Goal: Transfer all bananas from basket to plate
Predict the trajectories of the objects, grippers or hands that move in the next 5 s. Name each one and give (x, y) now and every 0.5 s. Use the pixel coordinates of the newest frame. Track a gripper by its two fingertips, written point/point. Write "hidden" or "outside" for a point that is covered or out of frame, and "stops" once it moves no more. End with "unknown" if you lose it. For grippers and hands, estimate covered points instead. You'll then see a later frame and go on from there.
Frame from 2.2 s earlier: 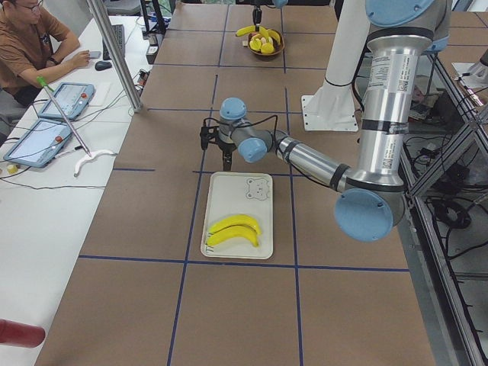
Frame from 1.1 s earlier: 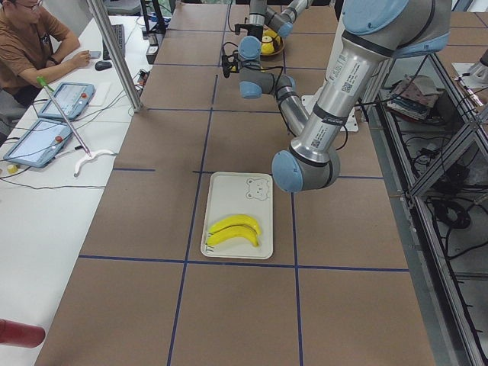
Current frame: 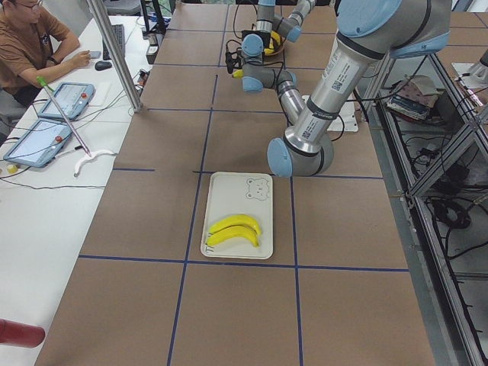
yellow banana: (250, 75) (250, 75) (250, 76) (244, 89) (237, 103) (233, 121) (236, 154) (239, 188) (238, 195) (237, 202) (236, 204)
robot's left gripper: (248, 81)/(246, 64) (247, 82)/(245, 66) (247, 78)/(246, 72) (247, 79)/(246, 73) (238, 95)/(236, 89) (224, 126)/(222, 120) (229, 170)/(228, 165) (231, 192)/(229, 187) (230, 201)/(229, 195) (228, 196)/(224, 181) (224, 168)/(220, 152)
robot's right gripper: (258, 76)/(257, 77) (259, 76)/(258, 76) (259, 76)/(258, 77) (260, 71)/(258, 74) (260, 67)/(258, 70) (262, 63)/(260, 65) (261, 63)/(260, 65) (261, 62)/(260, 64) (261, 61)/(259, 63) (257, 56)/(256, 57) (259, 44)/(258, 42)

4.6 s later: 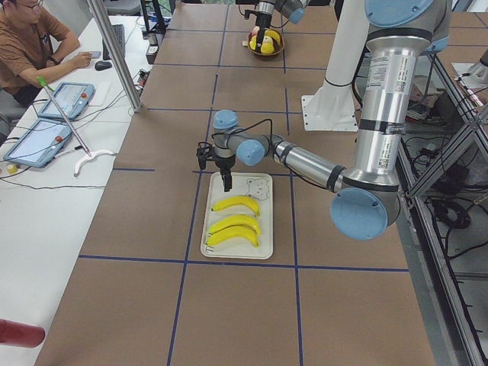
yellow banana: (268, 35) (268, 35) (268, 35) (268, 35) (268, 35) (268, 35) (268, 35) (266, 33) (265, 32) (261, 30) (250, 28)
robot's left gripper: (226, 191)/(223, 175) (224, 160)/(220, 145) (225, 147)/(220, 132) (226, 144)/(222, 129) stops
robot's right gripper: (257, 53)/(257, 53) (259, 40)/(259, 38) (263, 32)/(264, 29) (265, 33)/(266, 30) (268, 33)/(270, 30) (270, 35)/(272, 31) (271, 37)/(273, 33) (271, 39)/(273, 36) (272, 38)/(273, 37) (270, 32)/(271, 31) (257, 30)/(257, 30)

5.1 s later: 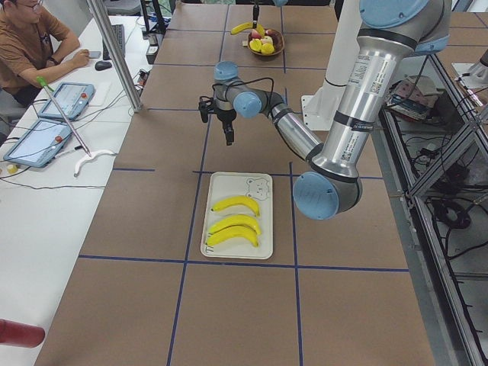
yellow banana: (249, 27) (238, 45) (241, 69) (242, 78) (243, 82) (242, 84) (241, 85) (241, 85) (241, 85) (236, 89) (233, 119)
robot's left gripper: (229, 145)/(225, 130) (229, 133)/(226, 118) (223, 117)/(222, 100) (225, 105)/(223, 86) (232, 95)/(229, 77) (237, 91)/(233, 72) (238, 90)/(234, 73) (237, 87)/(235, 79) (237, 87)/(235, 80) (233, 90)/(232, 84) (223, 115)/(220, 109)
robot's right gripper: (255, 31)/(255, 31) (244, 47)/(243, 47) (245, 72)/(244, 71) (250, 82)/(249, 81) (251, 83)/(250, 82) (251, 83)/(250, 82) (251, 83)/(250, 82) (252, 83)/(250, 82) (253, 80)/(251, 78) (252, 75)/(251, 74) (248, 67)/(247, 66)

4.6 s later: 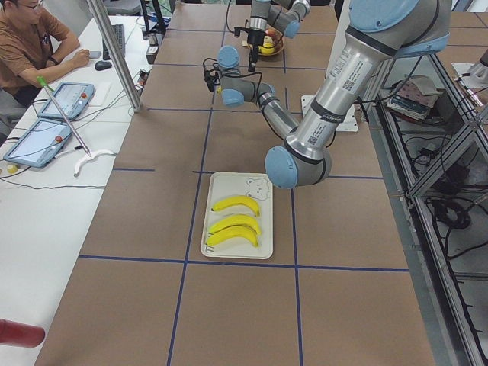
yellow banana: (235, 91) (233, 130) (231, 169) (231, 180) (233, 183) (234, 186) stops
robot's left gripper: (231, 94)/(229, 88) (220, 125)/(218, 119) (220, 171)/(218, 165) (226, 188)/(224, 182) (231, 187)/(226, 173) (229, 172)/(225, 153) (203, 184)/(206, 163) (182, 222)/(192, 199) (192, 264)/(200, 237) (208, 270)/(212, 241) (211, 271)/(214, 242)
robot's right gripper: (251, 73)/(250, 72) (247, 65)/(246, 65) (244, 64)/(243, 63) (243, 64)/(243, 63) (242, 63)/(242, 62) (235, 54)/(236, 52) (227, 42)/(227, 35) (225, 23)/(222, 14) (228, 8)/(226, 3) (236, 5)/(235, 2) outside

